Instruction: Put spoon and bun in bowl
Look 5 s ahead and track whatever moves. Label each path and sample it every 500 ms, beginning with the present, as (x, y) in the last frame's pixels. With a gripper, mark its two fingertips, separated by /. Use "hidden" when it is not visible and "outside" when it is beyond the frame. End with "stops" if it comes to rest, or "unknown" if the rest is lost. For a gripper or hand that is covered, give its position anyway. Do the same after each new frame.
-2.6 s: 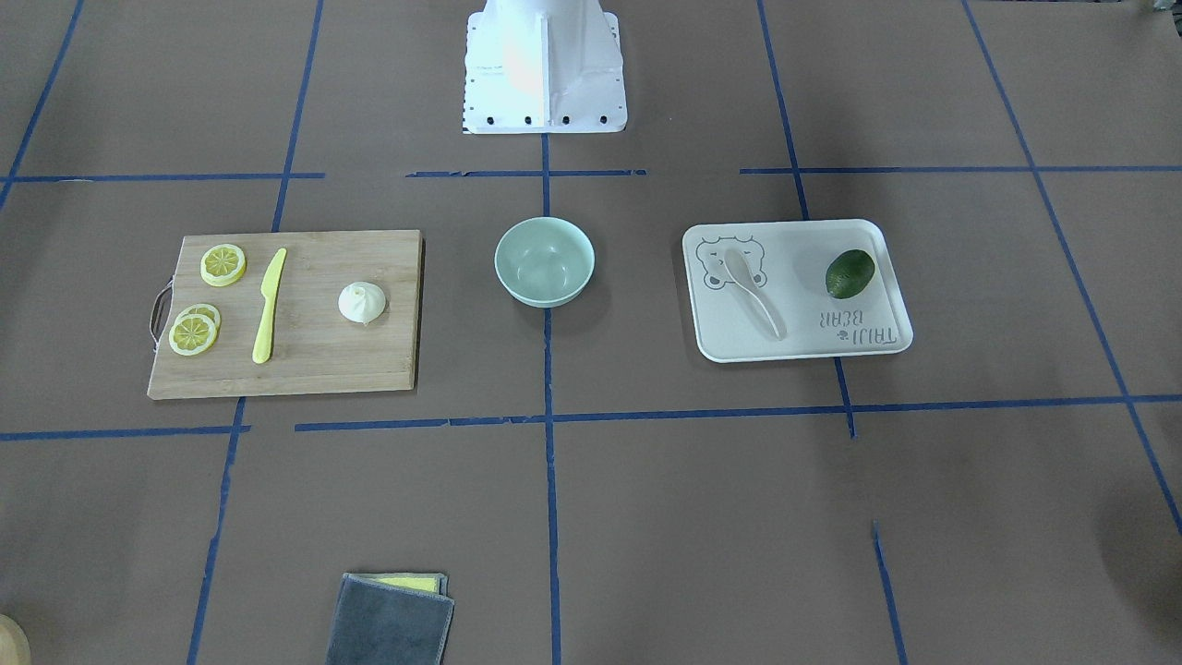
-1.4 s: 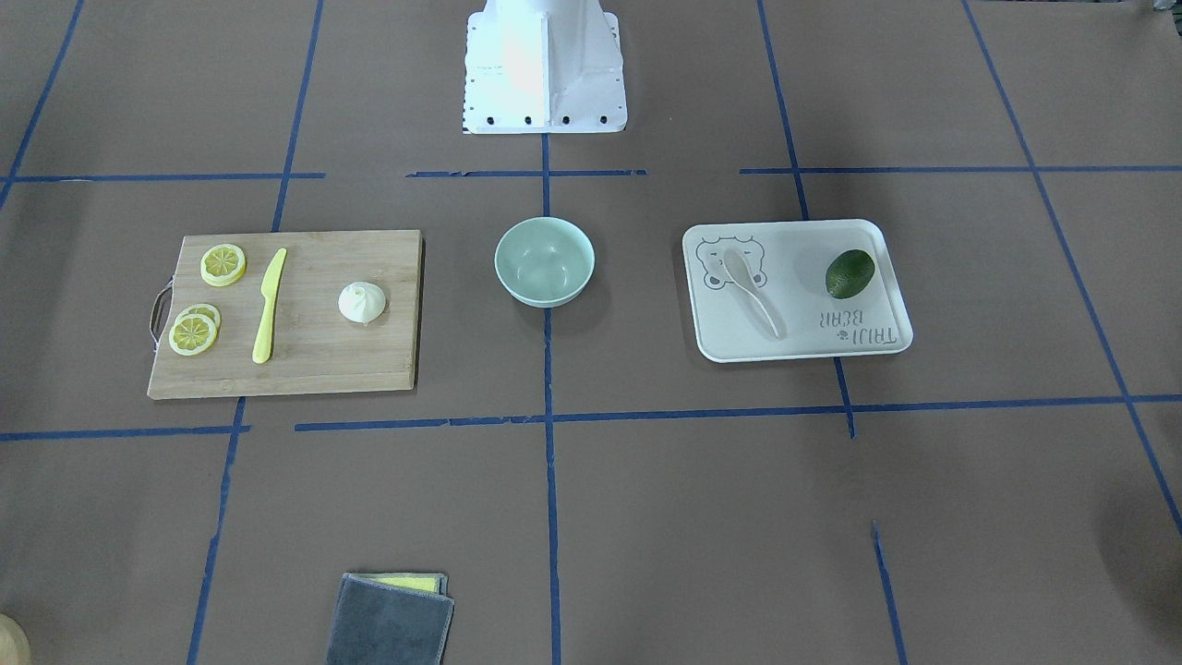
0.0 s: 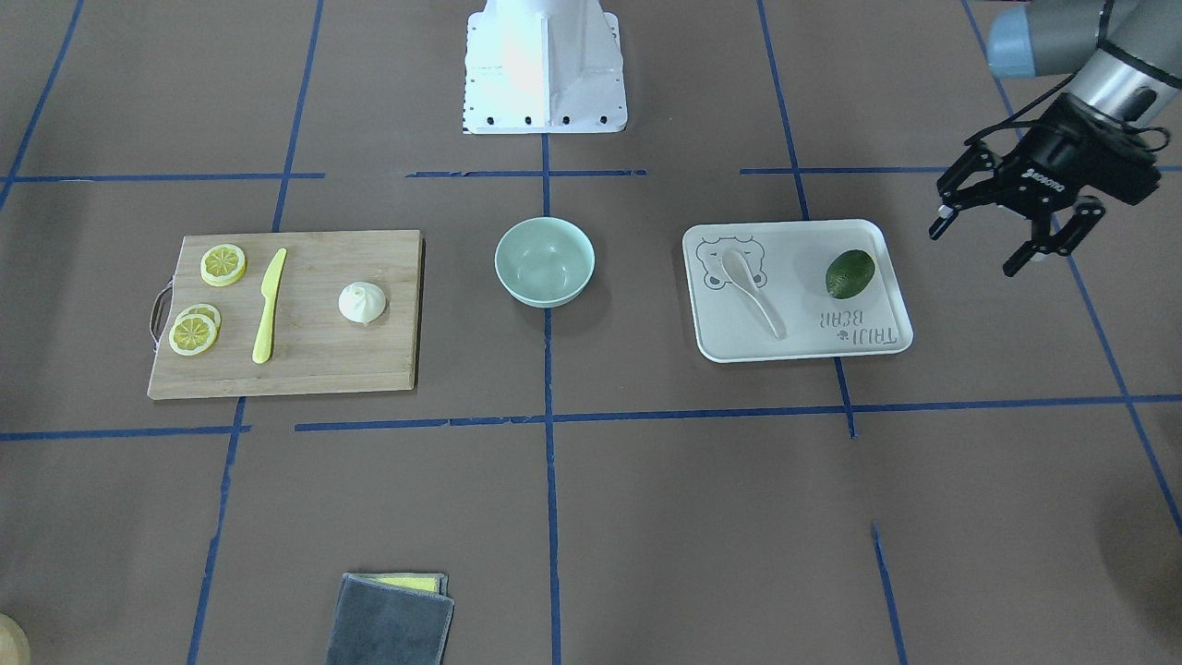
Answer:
white soup spoon: (752, 288) (752, 288) (752, 288) (752, 288) (752, 288) (753, 289) (740, 288) (716, 283) (653, 282) (585, 281) (564, 280)
robot's left gripper: (1006, 274)/(936, 240) (904, 279)/(844, 268) (790, 298)/(759, 305) (774, 301)/(743, 310) (777, 305)/(747, 314) (772, 305)/(749, 313) (765, 309)/(756, 312) (732, 301)/(723, 304) (637, 296)/(627, 301) (580, 288)/(570, 294) (594, 272)/(557, 287)

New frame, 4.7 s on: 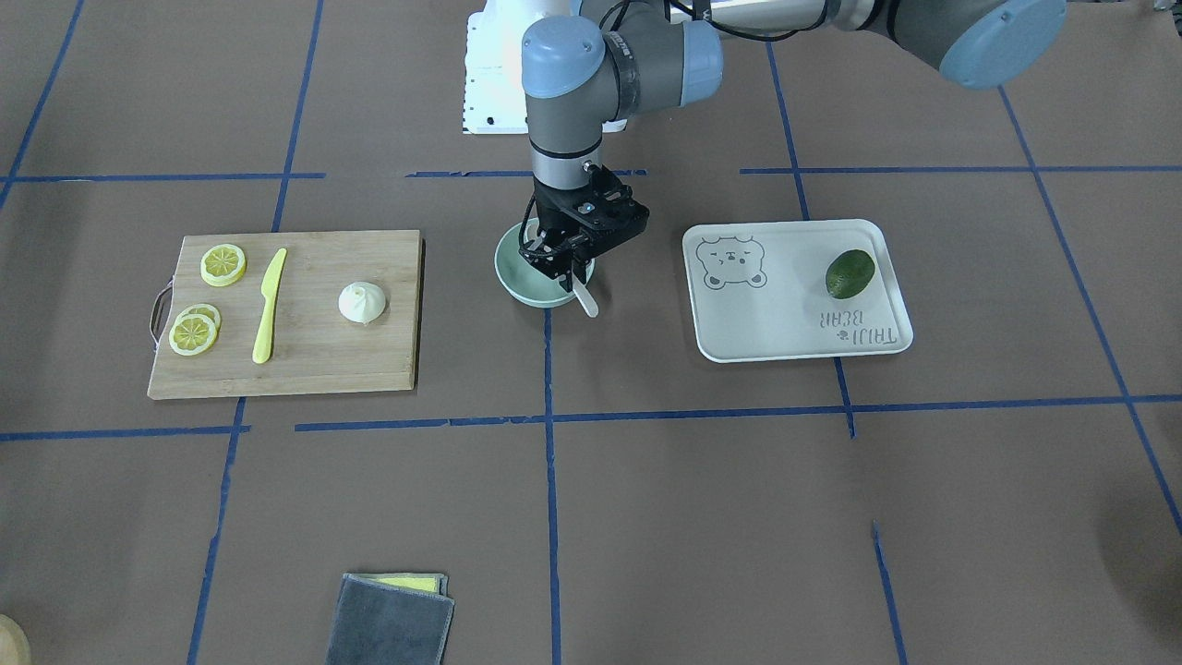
round white bun: (362, 301) (362, 301) (362, 301) (362, 301) (362, 301) (362, 301) (362, 301) (362, 301) (362, 301) (367, 303) (452, 281)
robot's left gripper: (577, 286)/(567, 291) (611, 261)/(561, 275) (717, 271)/(645, 263) (1005, 326)/(917, 302) outside outside stops
robot's right gripper: outside outside outside outside (186, 287)/(100, 308) (325, 269)/(246, 288) (372, 271)/(301, 287) (383, 279)/(316, 293) (382, 286)/(330, 297) (370, 293)/(360, 295) (475, 263)/(468, 265)

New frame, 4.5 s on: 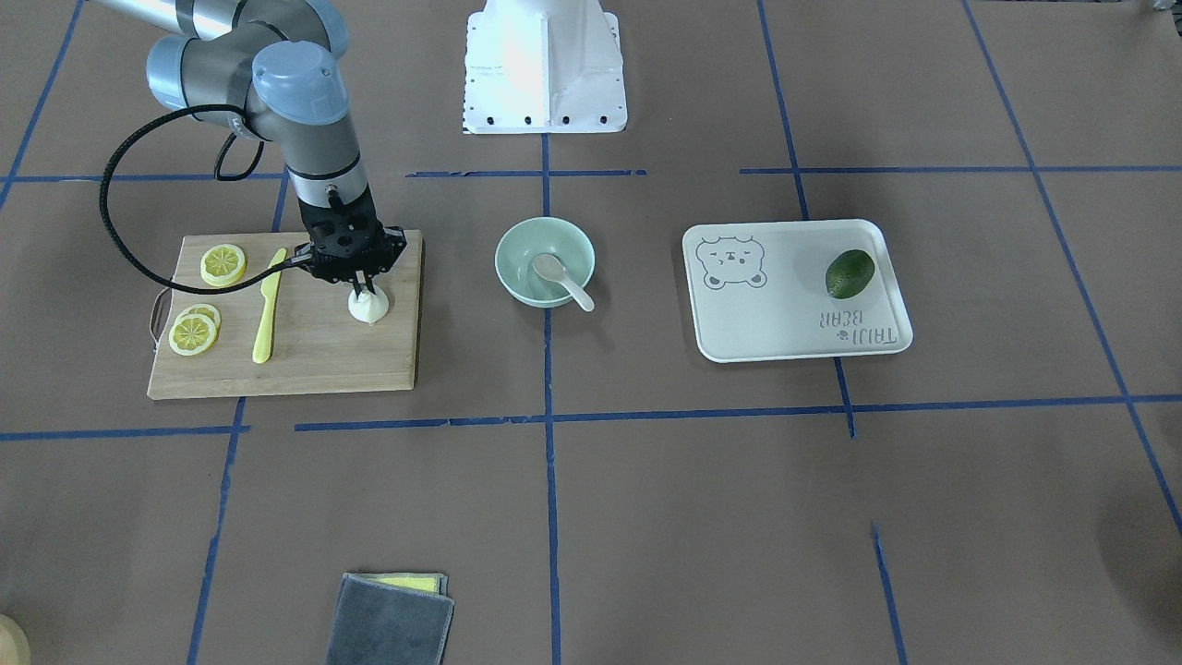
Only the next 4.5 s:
round white bun: (367, 303) (454, 281) (534, 261) (531, 272) stops
robot's right gripper: (372, 293)/(361, 295) (478, 261)/(471, 263) (538, 243)/(523, 246) (502, 237)/(432, 249) (244, 288)/(150, 318) outside outside outside outside outside

